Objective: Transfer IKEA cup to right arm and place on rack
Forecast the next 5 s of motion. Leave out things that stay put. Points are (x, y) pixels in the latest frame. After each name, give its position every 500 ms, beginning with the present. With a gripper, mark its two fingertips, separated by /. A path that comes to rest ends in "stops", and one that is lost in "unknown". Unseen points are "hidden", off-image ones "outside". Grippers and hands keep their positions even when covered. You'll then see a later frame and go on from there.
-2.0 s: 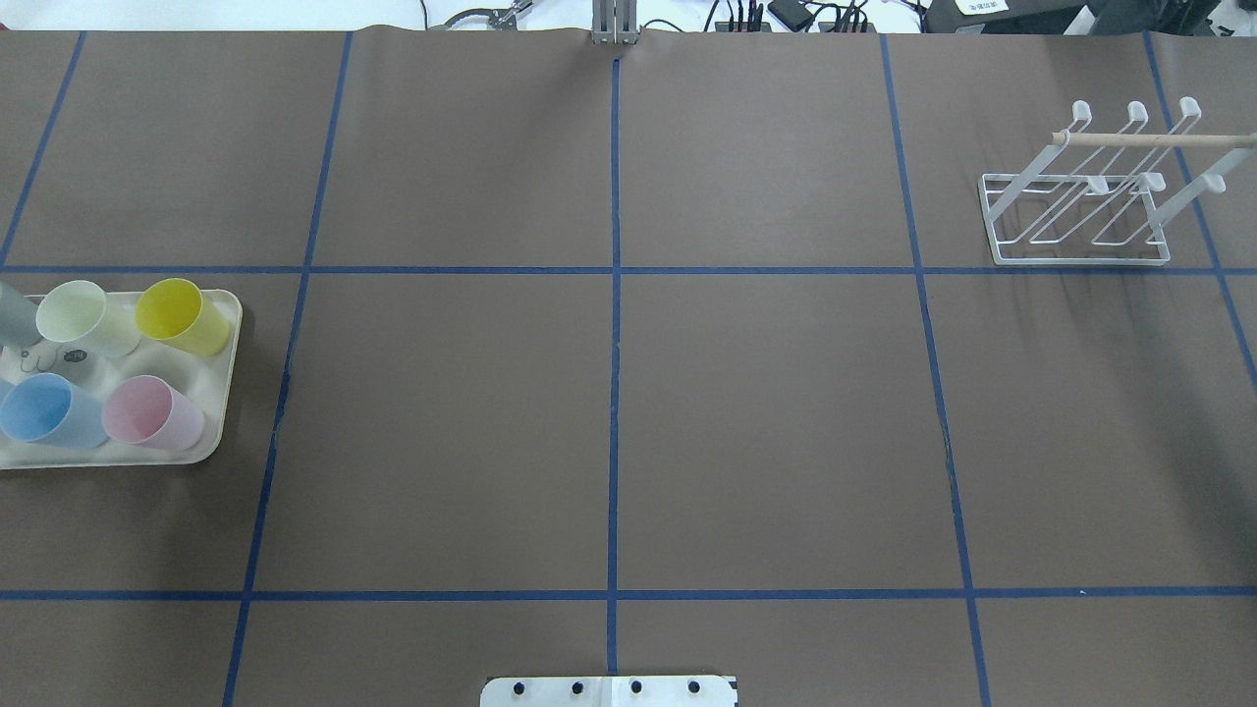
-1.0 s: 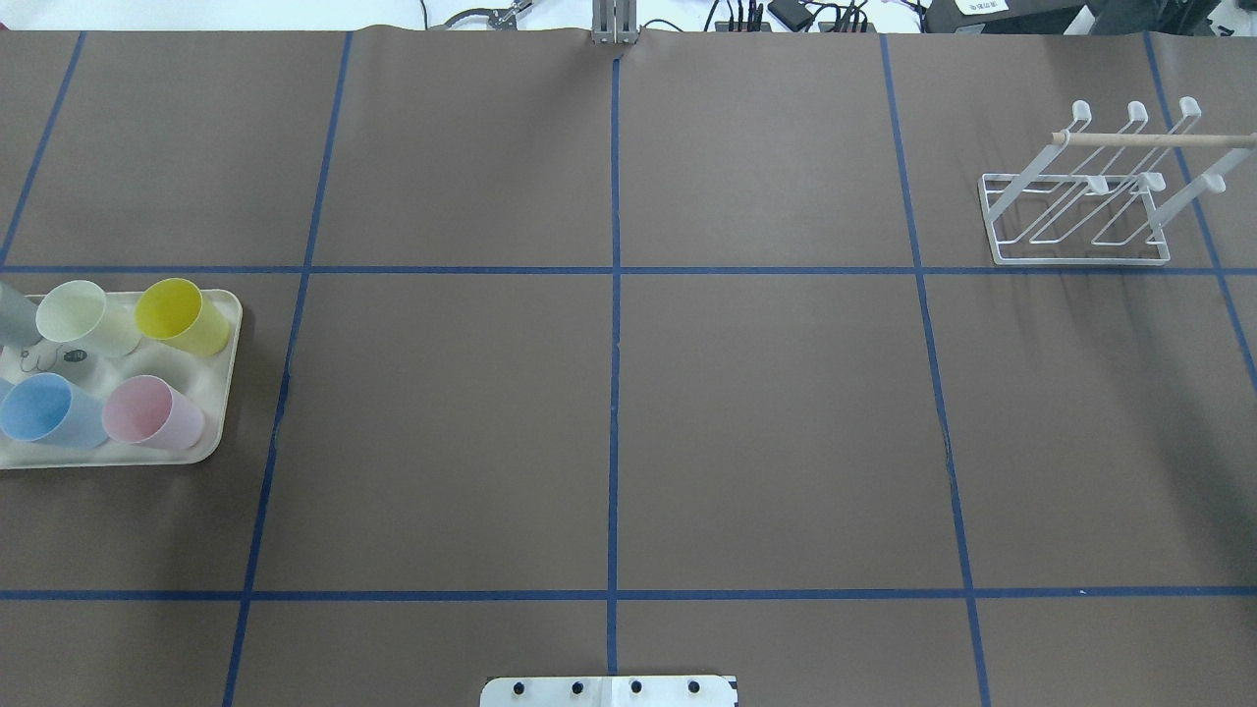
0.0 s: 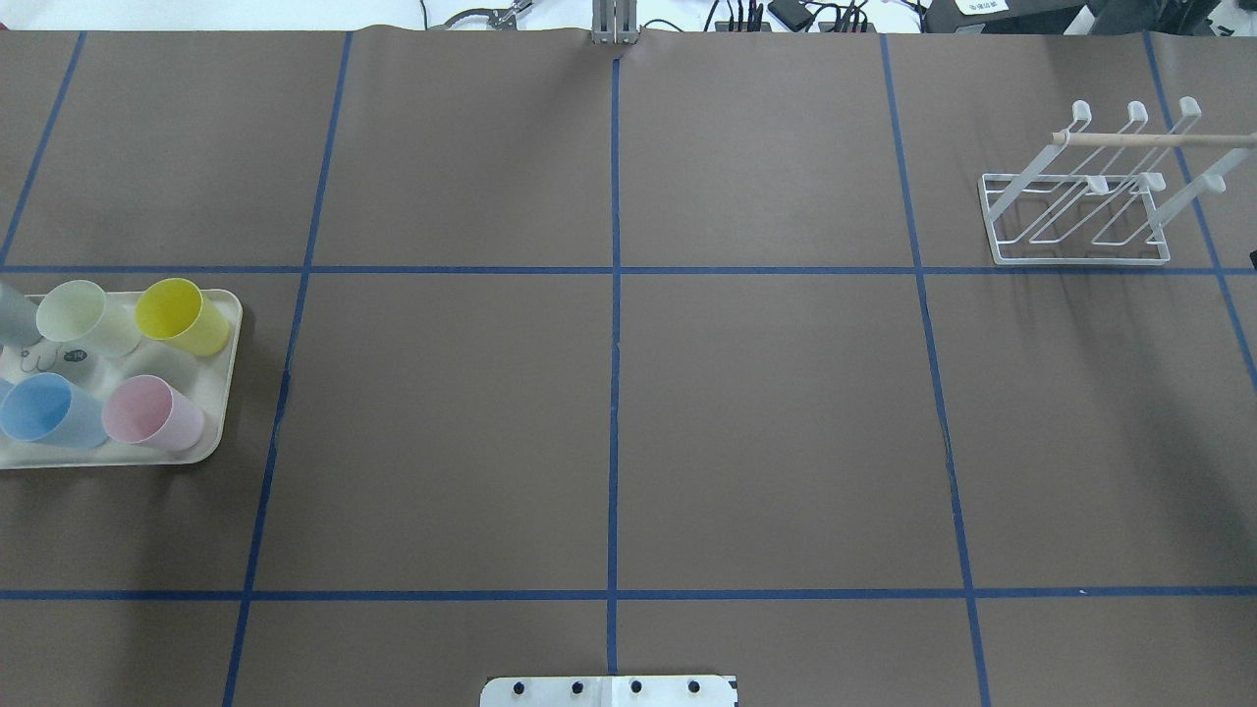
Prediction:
light blue cup: (2, 395) (2, 395) (2, 395) (2, 395) (2, 395) (2, 395) hidden hidden (50, 228) (277, 185) (438, 144)
robot's left gripper: outside outside outside outside outside outside outside outside outside (239, 184)/(240, 182) (433, 178)/(434, 176)
robot's right gripper: (1255, 266)/outside (1233, 269)/outside (1223, 271)/outside (1219, 271)/outside (1217, 272)/outside (1217, 271)/outside (1211, 267)/outside (1184, 269)/(1251, 270) (1059, 263)/(1124, 273) (869, 233)/(936, 261) (751, 184)/(806, 244)

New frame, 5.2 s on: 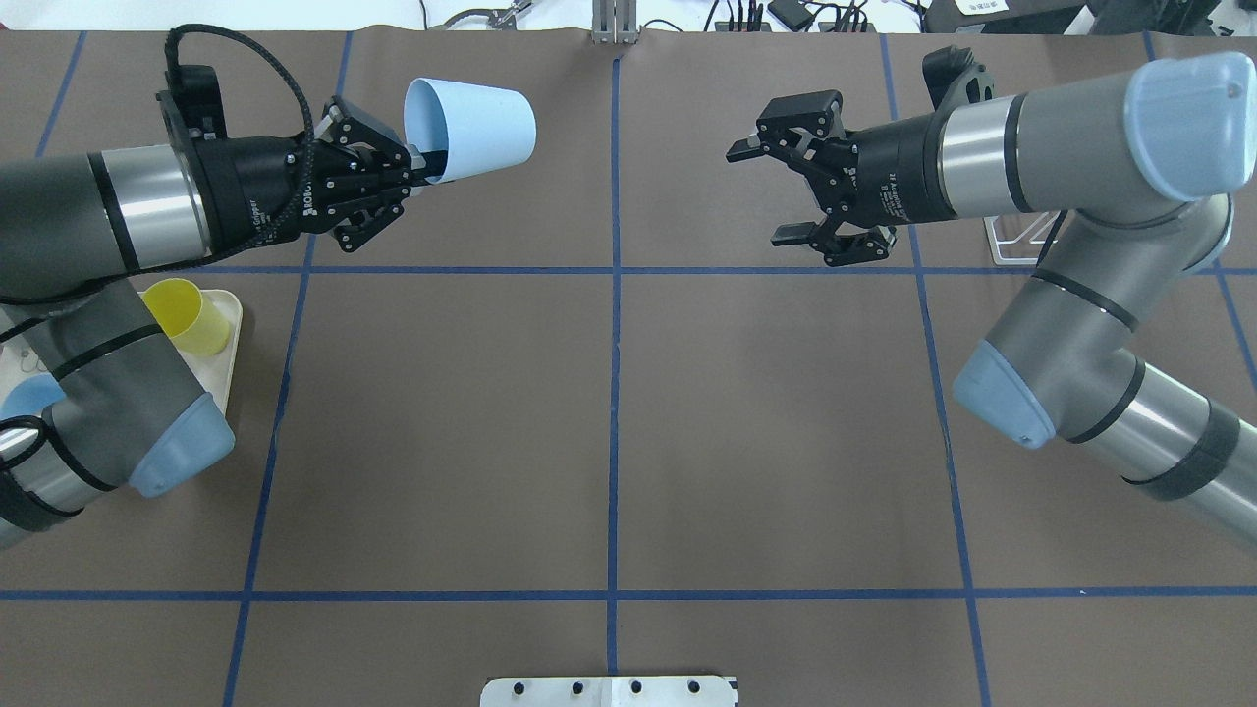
light blue cup: (469, 130) (504, 121) (542, 130) (585, 149) (606, 166) (622, 182) (635, 203) (636, 208) (672, 210) (793, 206) (987, 185)
robot's left gripper: (451, 167)/(452, 165) (494, 160)/(494, 158) (527, 169)/(526, 166) (571, 188)/(571, 186) (589, 202)/(589, 200) (603, 218)/(604, 216) (615, 239)/(615, 237) (619, 245)/(620, 242) (599, 274)/(608, 211) (559, 276)/(570, 198) (551, 276)/(572, 208)
robot's right gripper: (733, 161)/(776, 235) (695, 125)/(697, 224) (686, 115)/(667, 219) (676, 128)/(658, 230) (670, 137)/(655, 237) (666, 147)/(654, 244) (665, 149)/(654, 243) (655, 162)/(647, 230) (665, 158)/(657, 227) (806, 167)/(804, 225) (991, 141)/(1015, 177)

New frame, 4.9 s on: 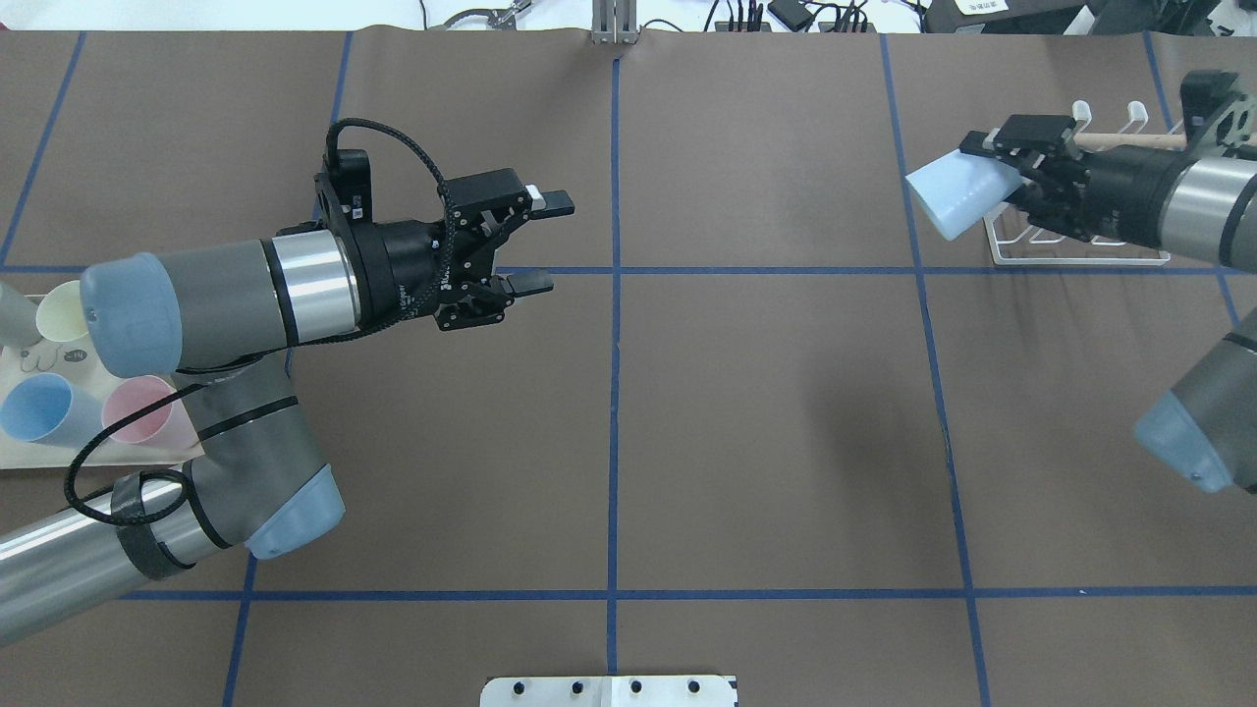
light blue cup: (964, 189) (1104, 169) (1153, 170) (1140, 180) (1135, 183) (1134, 181) (1131, 177) (1104, 195) (1080, 213) stops
robot's left gripper: (551, 275)/(570, 206) (553, 280)/(575, 213) (553, 280)/(576, 214) (552, 280)/(575, 214) (554, 280)/(577, 213) (555, 279)/(577, 213) (556, 278)/(579, 212) (558, 277)/(582, 210) (539, 269)/(566, 207) (413, 244)/(468, 218) (153, 188)/(230, 214)
robot's right gripper: (965, 145)/(983, 184) (1102, 127)/(1144, 148) (1147, 132)/(1199, 147) (1126, 146)/(1178, 160) (1121, 148)/(1175, 160) (1122, 149)/(1176, 160) (1117, 146)/(1171, 157) (1108, 155)/(1162, 165) (1094, 162)/(1169, 177) (1061, 165)/(1132, 183) (1009, 192)/(1069, 220)

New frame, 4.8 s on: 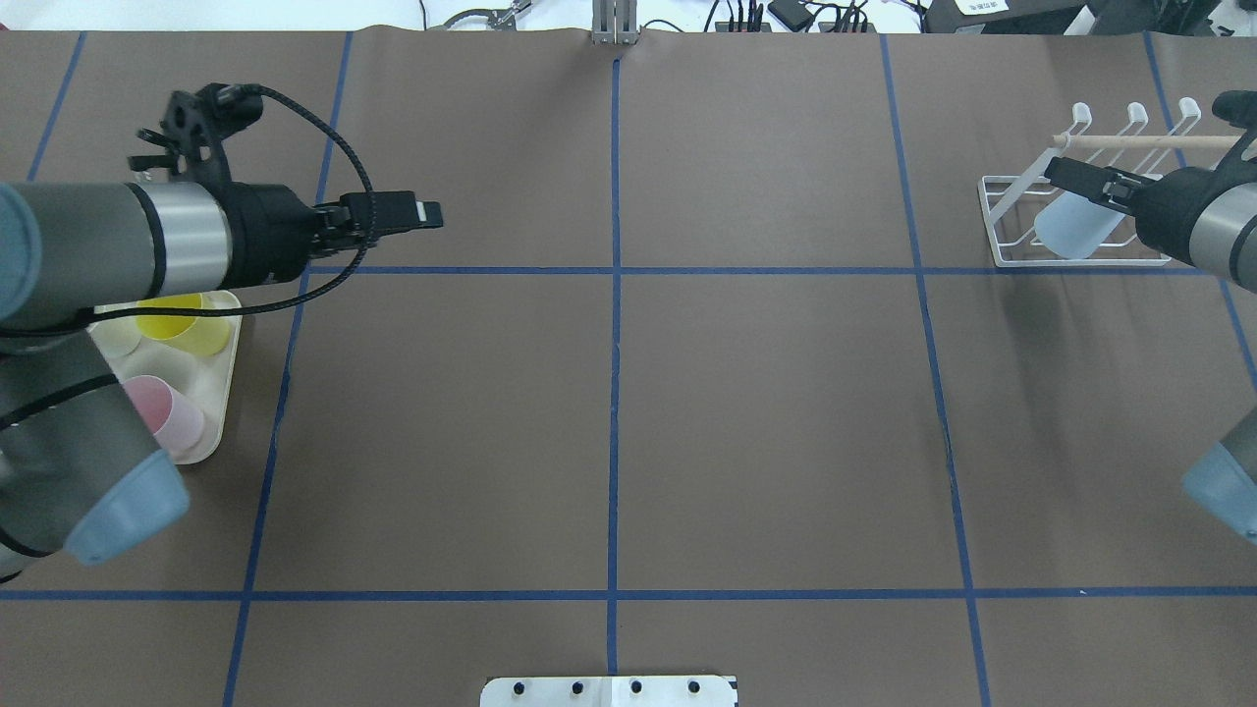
robot's left gripper: (277, 211)/(346, 214) (22, 167)/(100, 204) outside outside outside outside outside outside outside outside outside
robot's right gripper: (1031, 177)/(1094, 202) (995, 202)/(1054, 230) (977, 216)/(1035, 243) (959, 224)/(1016, 252) (948, 228)/(1005, 255) (939, 234)/(997, 260) (937, 237)/(994, 263) (936, 237)/(994, 263) (937, 236)/(995, 262) (931, 233)/(989, 259) (916, 224)/(971, 254)

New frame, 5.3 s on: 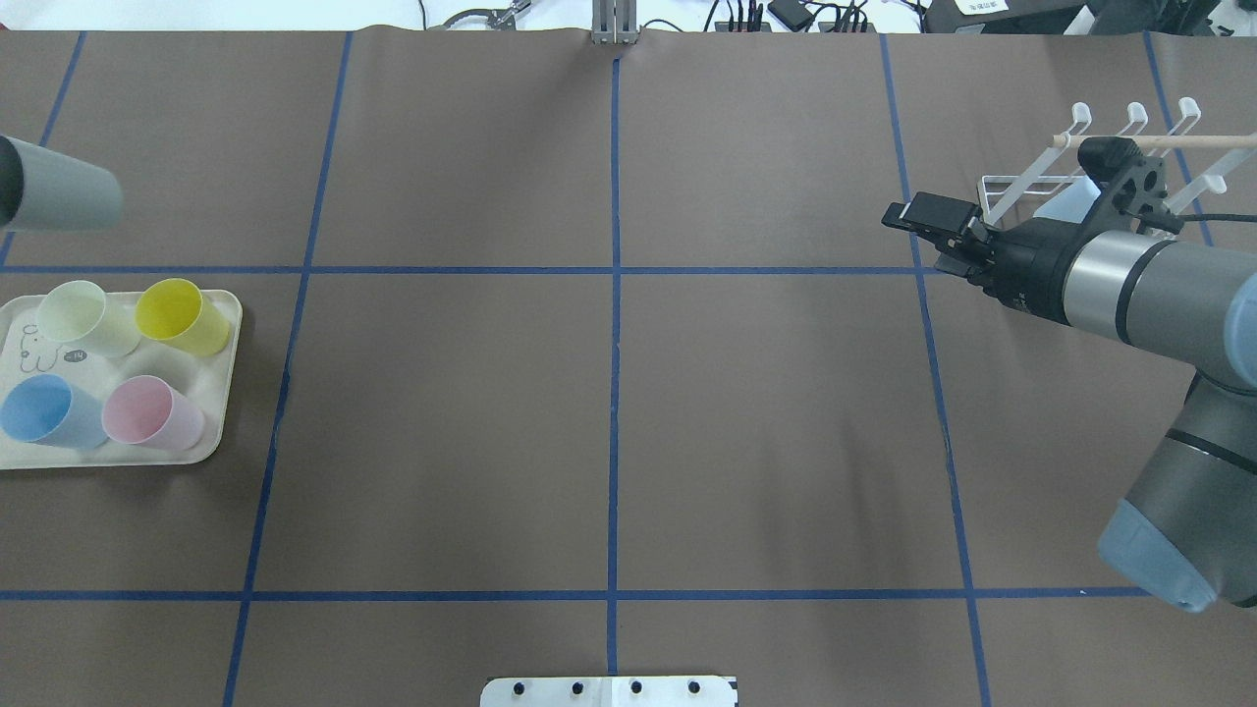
grey cup: (57, 187) (297, 173) (481, 175) (541, 170) (591, 169) (620, 175) (628, 175) (633, 183) (644, 194) stops
robot's left gripper: outside/(1, 192) (261, 194)/(262, 193) (451, 211)/(451, 209) (520, 214)/(519, 212) (564, 215)/(564, 213) (591, 219)/(591, 217) (598, 218)/(598, 216) (603, 228)/(603, 226) (611, 237)/(610, 235) (621, 242)/(621, 240) (625, 248)/(624, 235)
robot's right gripper: (888, 216)/(937, 257) (837, 206)/(870, 273) (798, 168)/(813, 266) (767, 142)/(771, 256) (709, 131)/(718, 243) (683, 130)/(695, 239) (672, 127)/(684, 236) (663, 122)/(676, 231) (656, 121)/(669, 228) (651, 126)/(663, 223) (648, 135)/(657, 212)

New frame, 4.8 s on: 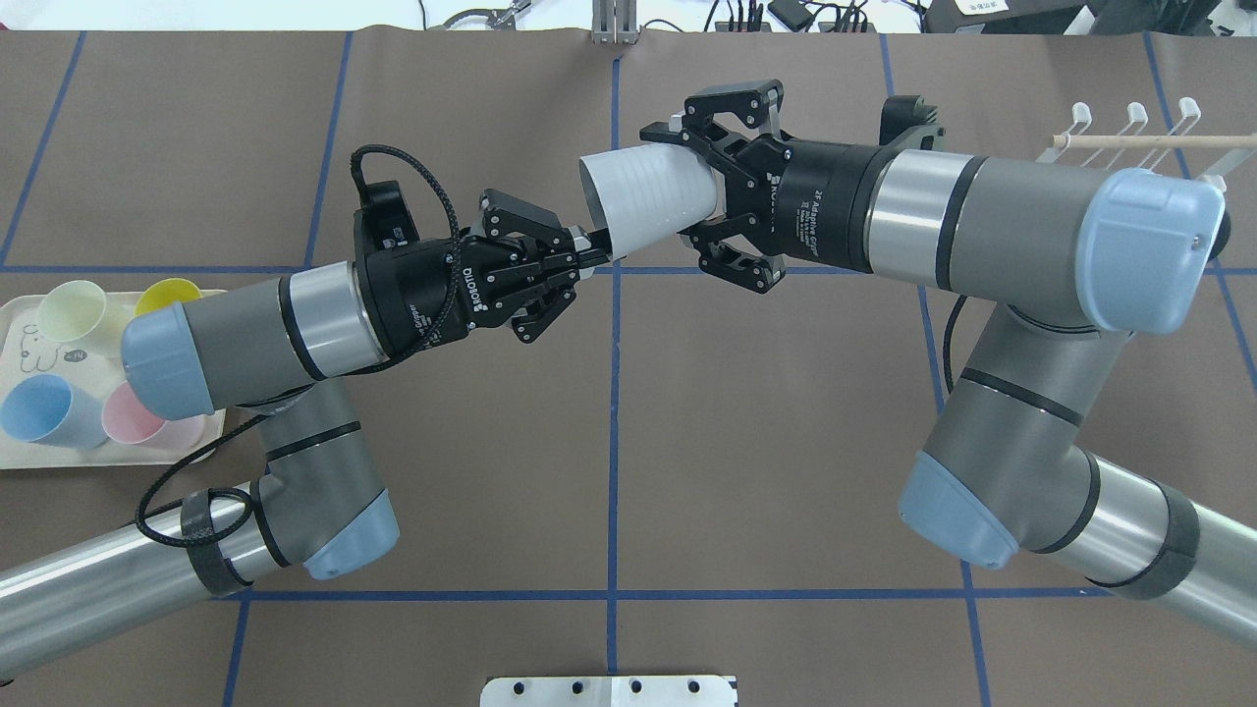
grey cup: (650, 194) (658, 191) (687, 180) (842, 146) (1039, 162) (1176, 181) (1205, 179) (1207, 176) (1195, 163) (1186, 159) (1181, 166)
robot's left gripper: (623, 242)/(623, 240) (618, 264)/(614, 211) (595, 248)/(588, 178) (565, 239)/(561, 176) stops
robot's right gripper: (648, 136)/(658, 214) (651, 133)/(660, 210) (682, 123)/(690, 199) (818, 90)/(830, 158) (1028, 105)/(1062, 143) (1163, 141)/(1223, 152) (1189, 144)/(1252, 152) (1191, 143)/(1253, 152) (1175, 126)/(1235, 135) (1164, 122)/(1223, 131) (1159, 129)/(1217, 138)

